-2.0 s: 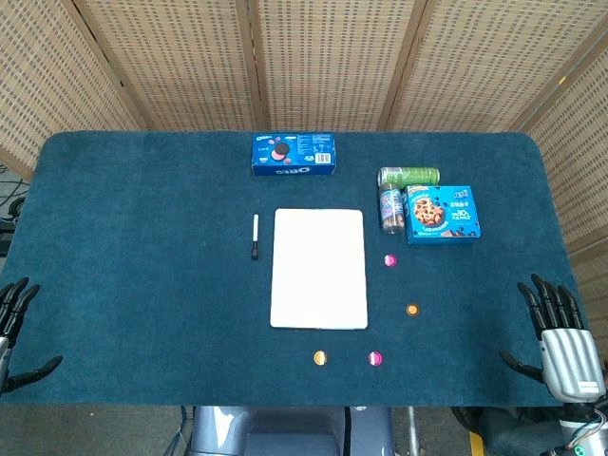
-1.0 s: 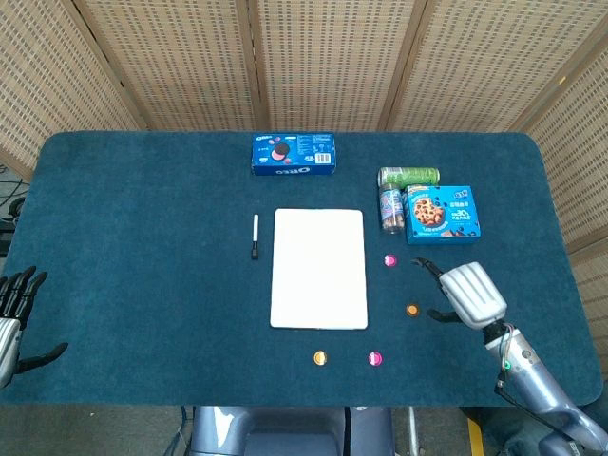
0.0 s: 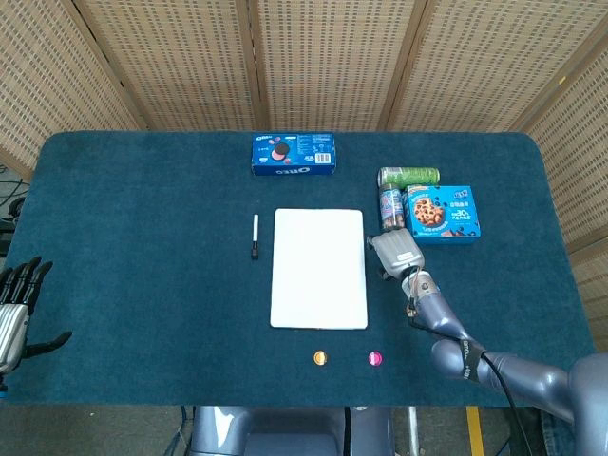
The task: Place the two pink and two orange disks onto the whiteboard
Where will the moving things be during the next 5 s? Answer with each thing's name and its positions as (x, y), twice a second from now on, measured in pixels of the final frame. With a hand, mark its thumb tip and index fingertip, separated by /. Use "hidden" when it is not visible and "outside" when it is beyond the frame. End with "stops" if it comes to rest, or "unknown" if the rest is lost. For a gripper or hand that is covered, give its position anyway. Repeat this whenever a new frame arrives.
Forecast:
pink disk: hidden hidden (390, 260) (389, 261) (380, 262) (341, 255) (302, 259) (295, 260) stops
left robot hand: (71, 333)/(52, 262) (72, 333)/(53, 262) (73, 333)/(56, 263) (73, 333)/(56, 263) (75, 333)/(57, 263) (76, 332)/(59, 262) (75, 331)/(58, 260) (77, 334)/(63, 264) stops
right robot hand: (381, 272)/(370, 244) (388, 270)/(378, 244) (391, 268)/(387, 250) (392, 268)/(389, 251) (387, 272)/(381, 250) (347, 264)/(344, 246) (327, 270)/(315, 218) (380, 292)/(368, 258) (406, 314)/(397, 290) (411, 319)/(404, 298) (411, 318)/(406, 300)

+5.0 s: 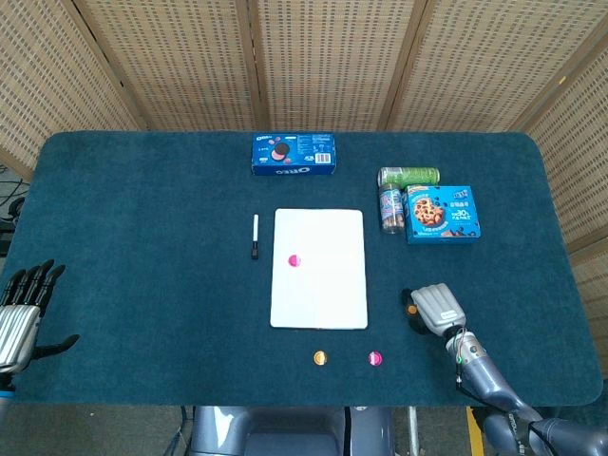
orange disk: (412, 310) (412, 310) (411, 310) (404, 310) (372, 277) (335, 255) (331, 259) stops
right robot hand: (411, 318)/(406, 300) (416, 315)/(411, 300) (415, 315)/(412, 301) (409, 316)/(406, 301) (376, 284)/(373, 270) (340, 262)/(337, 247) (354, 277)/(345, 251) (380, 334)/(356, 298) (382, 364)/(362, 333) (379, 368)/(363, 340) (372, 369)/(359, 344)

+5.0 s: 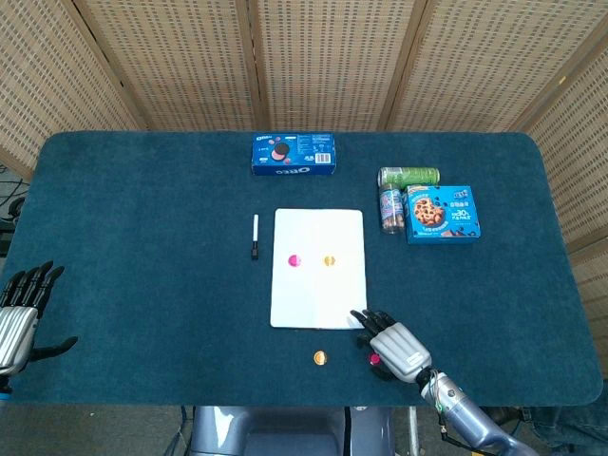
pink disk: (375, 358) (375, 358) (375, 358) (378, 356) (362, 326) (313, 294) (280, 294) stops
left robot hand: (77, 337)/(64, 267) (76, 337)/(63, 267) (76, 337)/(63, 267) (77, 337)/(64, 267) (76, 336)/(62, 266) (73, 333)/(57, 262) (65, 326)/(44, 257) (64, 325)/(43, 256) (67, 329)/(48, 259) (84, 340)/(75, 270) (159, 364)/(190, 304)
right robot hand: (372, 369)/(359, 344) (373, 368)/(361, 345) (375, 367)/(368, 350) (380, 364)/(371, 348) (365, 335)/(354, 318) (315, 302)/(307, 286) (282, 302)/(274, 285) (285, 299)/(271, 275) (295, 297)/(269, 239) (447, 275)/(459, 206) (541, 318)/(581, 255)

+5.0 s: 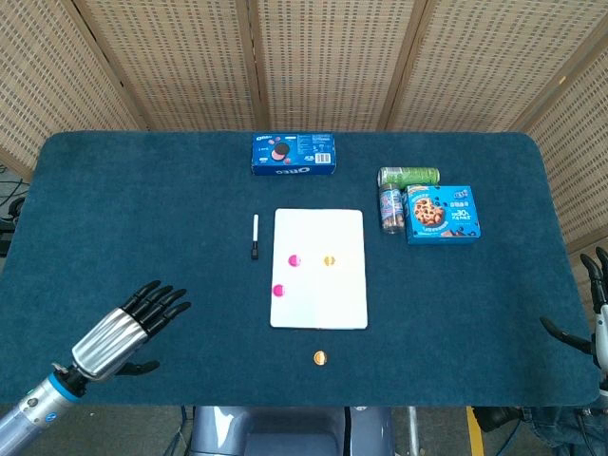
orange disk: (320, 358) (320, 358) (320, 358) (320, 358) (320, 358) (320, 358) (320, 358) (317, 361) (314, 362) (315, 353) (310, 319)
left robot hand: (159, 364)/(190, 304) (220, 374)/(272, 331) (266, 370)/(297, 344) (290, 368)/(319, 348) (308, 367)/(333, 349) (314, 366)/(336, 352) (315, 365)/(334, 351) (314, 366)/(330, 353) (310, 363)/(323, 353) (311, 355)/(324, 344) (305, 322)/(317, 310)
right robot hand: (541, 318)/(581, 255) (515, 346)/(529, 277) (510, 351)/(523, 282) (512, 348)/(526, 279) (513, 345)/(528, 276) (517, 344)/(533, 276) (518, 343)/(535, 275) (519, 342)/(536, 275) (517, 343)/(534, 275) (517, 344)/(533, 276) (514, 344)/(528, 276)

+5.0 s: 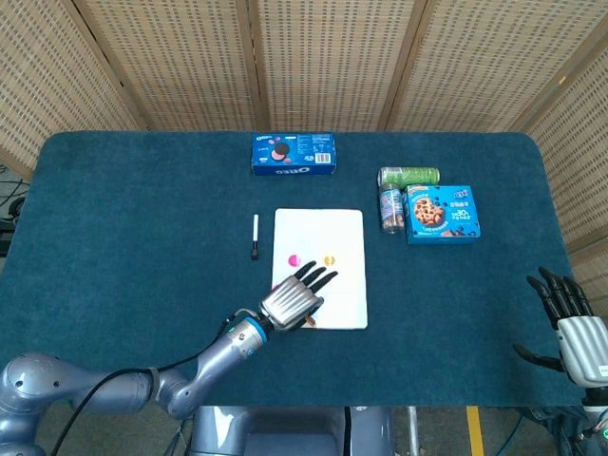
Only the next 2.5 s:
orange disk: (310, 320) (315, 297) (321, 296) (321, 291) stops
left robot hand: (305, 323)/(316, 312) (309, 301)/(321, 288) (315, 299)/(328, 283) (316, 290)/(347, 250) (270, 282)/(305, 225) (139, 289)/(133, 222)
right robot hand: (514, 345)/(527, 276) (518, 340)/(533, 271) (521, 336)/(540, 269) (521, 337)/(540, 269) (519, 339)/(537, 271) (522, 335)/(547, 267)

